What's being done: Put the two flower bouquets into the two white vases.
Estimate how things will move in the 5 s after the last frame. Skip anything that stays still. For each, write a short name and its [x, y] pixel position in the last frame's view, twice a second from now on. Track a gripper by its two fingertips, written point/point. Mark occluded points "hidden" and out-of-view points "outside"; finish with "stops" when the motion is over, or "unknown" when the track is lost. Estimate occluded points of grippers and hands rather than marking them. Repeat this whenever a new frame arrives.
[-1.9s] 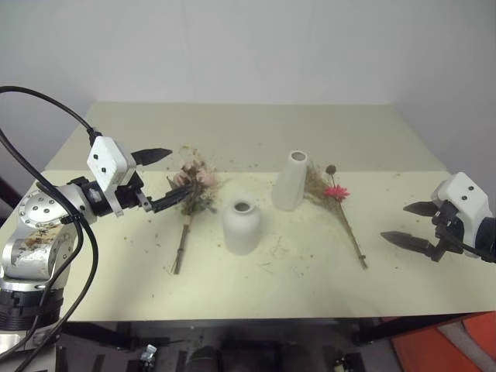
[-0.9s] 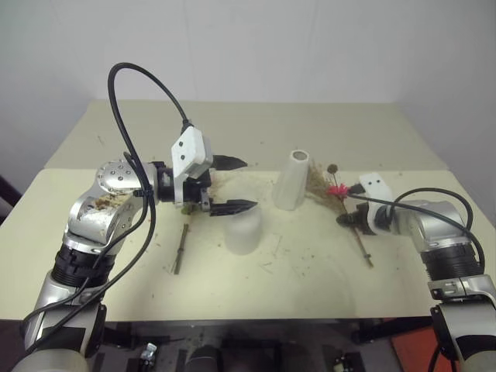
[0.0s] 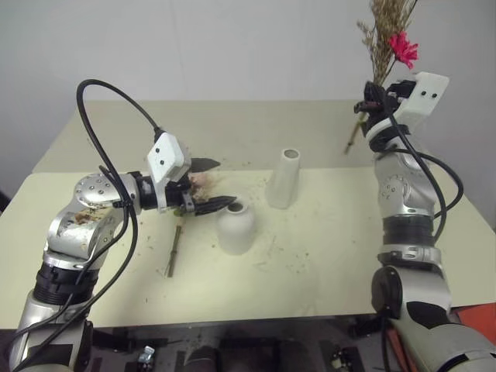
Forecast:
dried grass bouquet with magenta flower: [384, 50] [352, 43] [327, 52] [315, 62] [305, 75] [298, 90] [292, 99] [290, 104] [295, 104] stops
pale pink rose bouquet: [186, 198] [186, 198] [186, 198] [186, 198] [186, 198] [186, 198] [186, 198] [187, 198] [190, 197] [192, 176] [194, 117]
left gripper: [221, 164]/[237, 198] [207, 169]/[225, 201] [202, 170]/[222, 202] [200, 170]/[221, 202] [199, 170]/[220, 202] [198, 170]/[219, 202] [178, 177]/[202, 205] [173, 211]/[188, 220] [179, 222]/[193, 224] [186, 200]/[199, 202] [197, 144]/[208, 145]
right gripper: [374, 83]/[367, 82] [338, 66]/[331, 63] [314, 79]/[307, 77] [304, 96]/[297, 94] [298, 111]/[289, 109] [299, 121]/[280, 123] [311, 141]/[288, 152] [320, 164]/[301, 192] [322, 178]/[305, 209] [329, 185]/[309, 214] [341, 194]/[321, 225]

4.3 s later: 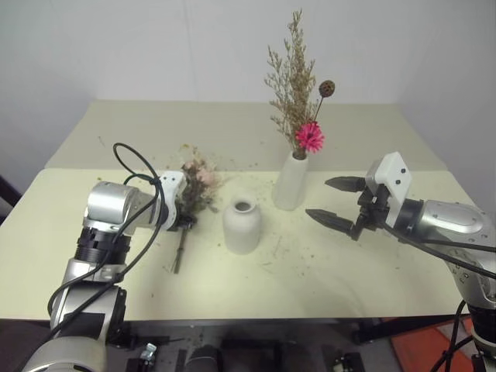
pale pink rose bouquet: [191, 196] [194, 137] [196, 78] [206, 48] [233, 66] [251, 84] [257, 105] [262, 126] [266, 140] [262, 140] [261, 140]
left gripper: [182, 219]/[196, 222] [193, 163]/[205, 164] [204, 106]/[213, 106] [219, 83]/[226, 82] [239, 116]/[246, 118] [250, 142]/[256, 150] [245, 159]/[250, 178] [241, 176]/[244, 206] [207, 183]/[214, 215] [144, 174]/[162, 209] [115, 168]/[140, 203]
right gripper: [325, 182]/[305, 210] [337, 191]/[317, 221] [349, 200]/[329, 233] [359, 209]/[340, 243] [362, 211]/[342, 245] [364, 212]/[343, 247] [364, 213]/[343, 248] [364, 214]/[343, 250] [367, 214]/[347, 250] [390, 209]/[371, 244] [405, 189]/[385, 226]

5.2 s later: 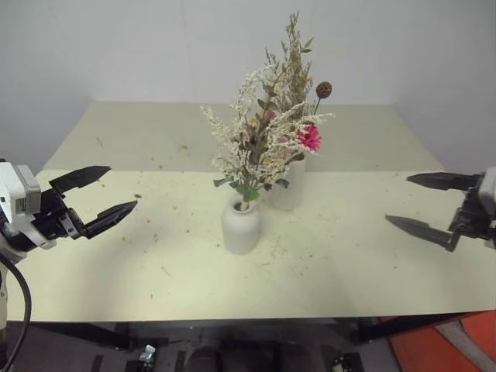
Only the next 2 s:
left gripper: [111, 167]/[138, 201] [102, 169]/[131, 205] [97, 167]/[127, 205] [93, 166]/[126, 204] [88, 155]/[121, 195]
right gripper: [406, 178]/[385, 216] [389, 190]/[374, 228] [378, 198]/[365, 234] [361, 200]/[352, 237] [357, 203]/[347, 238]

